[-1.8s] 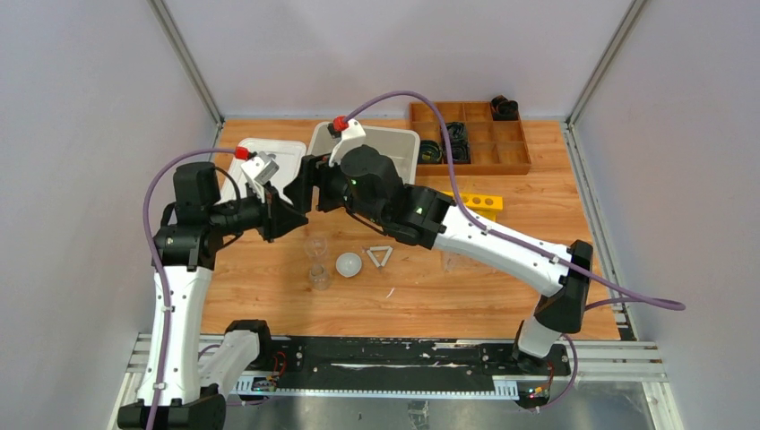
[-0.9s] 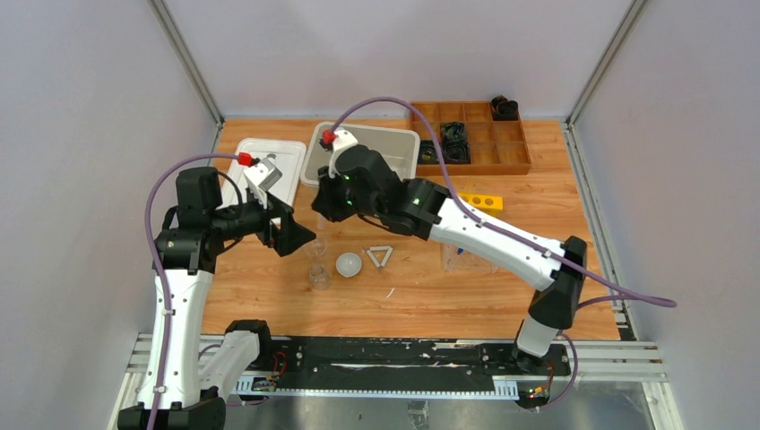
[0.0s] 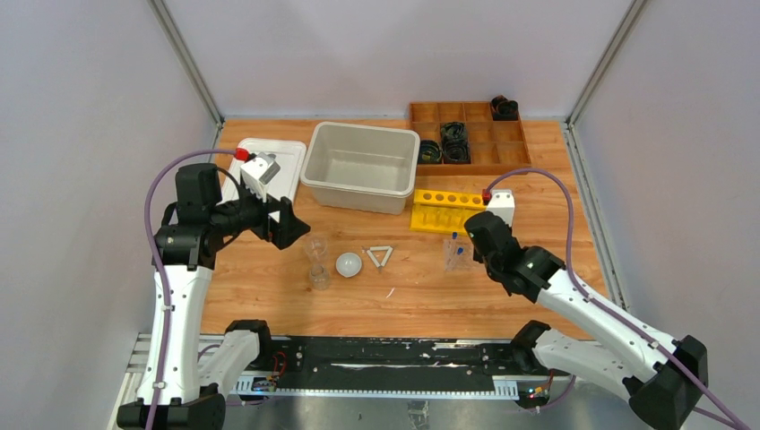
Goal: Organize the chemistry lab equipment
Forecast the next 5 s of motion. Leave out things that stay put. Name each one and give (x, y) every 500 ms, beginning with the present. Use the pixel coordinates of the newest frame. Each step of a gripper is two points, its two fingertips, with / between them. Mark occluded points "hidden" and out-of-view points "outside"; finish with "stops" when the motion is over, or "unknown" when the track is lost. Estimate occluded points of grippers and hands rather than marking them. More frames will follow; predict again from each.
white clay triangle: (379, 255) (379, 255) (379, 255) (379, 255) (379, 255) (379, 255) (379, 255) (379, 255) (379, 255) (378, 256) (378, 236)
robot's right gripper: (483, 239)/(486, 239) (485, 246)/(488, 246) (485, 250)/(488, 250) (485, 245)/(488, 245) (486, 244)/(488, 245) (485, 248)/(487, 249) (477, 249)/(492, 252) (449, 219)/(461, 220) (382, 254)/(395, 250) (381, 258)/(392, 255) (389, 254)/(389, 254)

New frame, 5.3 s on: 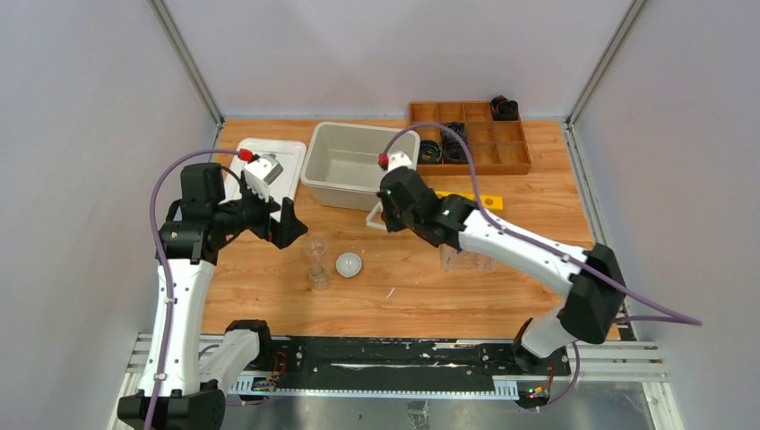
white clay triangle: (378, 219) hidden hidden hidden (385, 196) hidden hidden (385, 198) (385, 198) (385, 198) hidden
small white dish: (348, 264) (348, 264) (348, 264) (348, 264) (348, 264) (348, 264) (348, 264) (348, 264) (346, 265) (344, 259) (354, 232)
grey plastic bin: (360, 166) (360, 166) (360, 166) (357, 184) stops
robot's left gripper: (281, 207)/(308, 226) (281, 207)/(308, 226) (282, 207)/(309, 227) (285, 208)/(310, 228) (284, 208)/(310, 229) (284, 208)/(310, 229) (274, 205)/(302, 223) (265, 207)/(294, 223) stops
robot's right gripper: (386, 216)/(386, 216) (367, 158)/(367, 158) (375, 176)/(375, 176) (364, 200)/(364, 200) (385, 180)/(385, 180) (382, 174)/(394, 168) (346, 237)/(359, 226) (351, 260)/(366, 249) (354, 263)/(361, 258) (353, 262)/(353, 262) (366, 190)/(366, 190)

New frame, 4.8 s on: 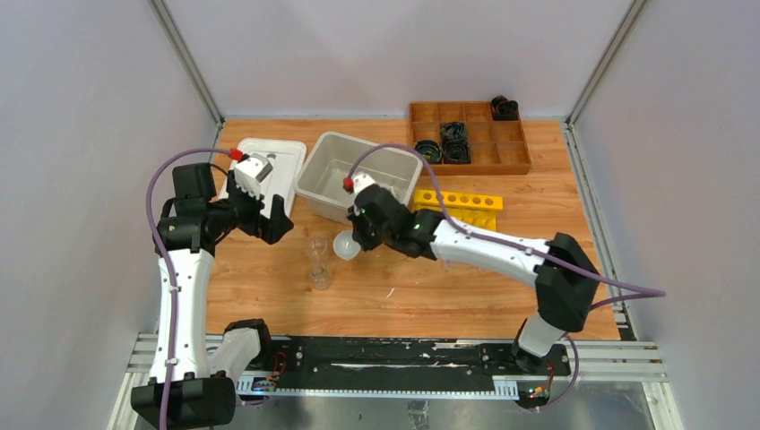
white clay triangle: hidden (385, 198) hidden hidden (387, 204) (387, 204) (387, 204) (387, 205) (385, 210) (379, 217) (379, 217)
small white dish: (347, 245) (367, 206) hidden hidden (385, 209) (385, 209) (385, 209) (385, 210) (383, 217) (379, 228) (379, 228)
clear beaker: (316, 248) (316, 248) (316, 248) (316, 248) (316, 248) (316, 248) (309, 243) (296, 227) (288, 182) (307, 186) (326, 199)
grey plastic bin: (357, 184) (357, 184) (357, 184) (357, 187) (357, 188) (357, 188) (357, 188) (357, 188) (355, 193) (348, 207) (348, 207)
robot's left gripper: (264, 205)/(293, 223) (264, 205)/(293, 223) (268, 208)/(295, 226) (281, 225)/(302, 239) (291, 225)/(308, 235) (298, 235)/(311, 243) (304, 243)/(305, 244) (285, 205)/(286, 206) (277, 173)/(278, 173) (300, 180)/(301, 180) (325, 194)/(326, 194)
robot's right gripper: (355, 236)/(355, 236) (377, 180)/(377, 180) (386, 208)/(386, 208) (383, 212)/(391, 207) (378, 200)/(387, 195) (377, 183)/(385, 180) (381, 189)/(384, 188) (370, 187)/(374, 186) (332, 219)/(335, 218) (343, 202)/(347, 200) (380, 213)/(388, 210)

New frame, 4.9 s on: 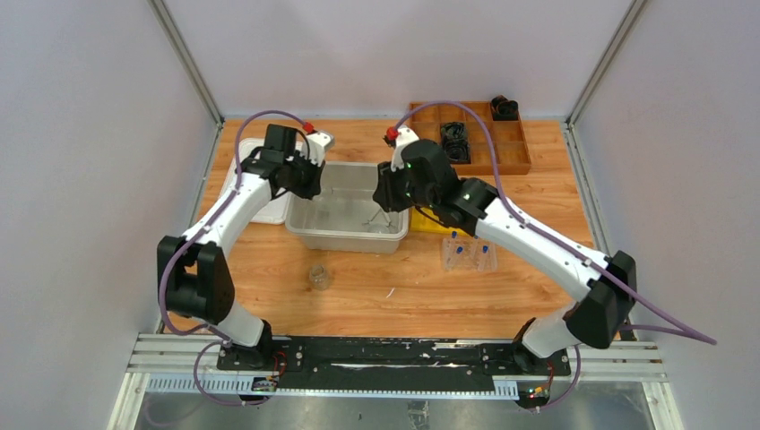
clear beaker: (325, 197) (330, 207) (333, 210) (334, 210) (334, 210) (334, 210) hidden hidden hidden hidden (334, 211)
small glass flask: (319, 277) (319, 277) (319, 277) hidden hidden hidden (315, 214) hidden hidden hidden (337, 229)
robot's left gripper: (319, 190)/(320, 190) (322, 190)/(326, 193) (316, 151)/(340, 165) (229, 169)/(265, 179) (233, 223)/(264, 232) (240, 227)/(267, 236) (239, 225)/(266, 233) (235, 214)/(262, 218) (257, 211)/(275, 217) (278, 218)/(290, 223) (279, 217)/(281, 218)
robot's right gripper: (373, 197)/(381, 194) (383, 230)/(391, 227) (348, 249)/(359, 241) (309, 274)/(319, 261) (311, 282)/(322, 265) (313, 280)/(320, 269) (312, 256)/(319, 244) (327, 196)/(337, 188) (330, 228)/(339, 221) (335, 232)/(348, 224) (335, 212)/(352, 202)

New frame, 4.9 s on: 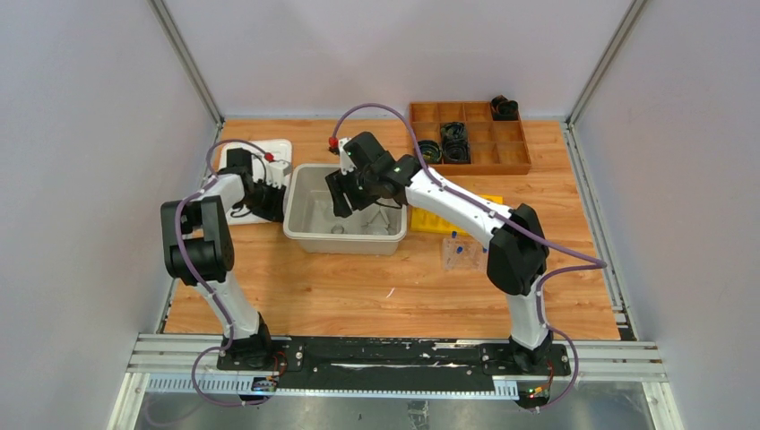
white bin lid: (253, 182) (245, 189) (252, 181) (292, 175) (318, 183) (315, 174) (312, 163) (340, 121) (343, 148) (346, 174) (347, 195)
robot's left gripper: (279, 218)/(283, 219) (268, 218)/(269, 218) (266, 203)/(267, 204) (291, 220)/(291, 221) (297, 232)/(297, 233) (292, 227)/(292, 227) (260, 144)/(291, 189) (218, 109)/(272, 136) (241, 145)/(281, 159) (255, 184)/(288, 203) (266, 205)/(294, 228)
robot's right gripper: (335, 214)/(352, 204) (341, 206)/(355, 198) (341, 200)/(359, 180) (347, 200)/(352, 163) (334, 217)/(327, 184) (317, 204)/(316, 201) (321, 180)/(321, 176) (396, 116)/(400, 113) (410, 134)/(413, 134) (378, 166)/(380, 168) (373, 179)/(374, 182)

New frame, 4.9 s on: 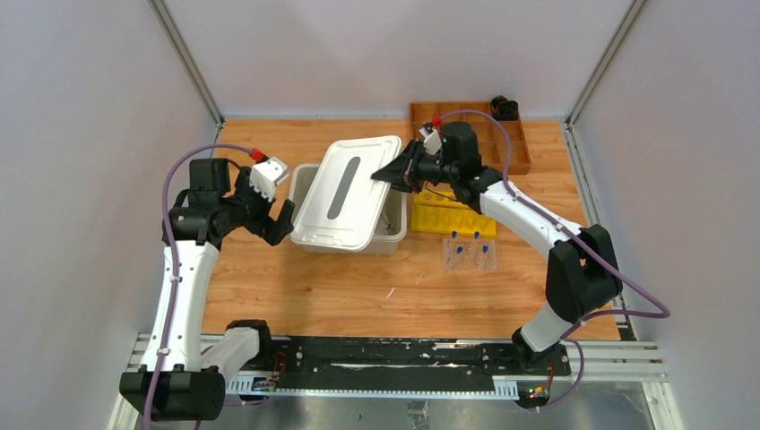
white bin lid: (347, 194) (349, 201) (351, 209) (353, 210) (354, 210) (354, 210) (354, 209) (360, 207) stops
robot's left gripper: (265, 204)/(293, 226) (277, 215)/(301, 241) (277, 215)/(301, 240) (278, 222)/(301, 249) (276, 229)/(298, 257) (268, 219)/(293, 247) (264, 212)/(291, 241) stops
robot's right gripper: (373, 178)/(375, 180) (375, 188)/(387, 201) (389, 198)/(415, 205) (403, 152)/(430, 148) (379, 155)/(396, 143) (366, 162)/(378, 150) (368, 166)/(379, 155) (375, 164)/(384, 156) (388, 164)/(392, 161) (380, 163)/(398, 151) (384, 169)/(400, 157)

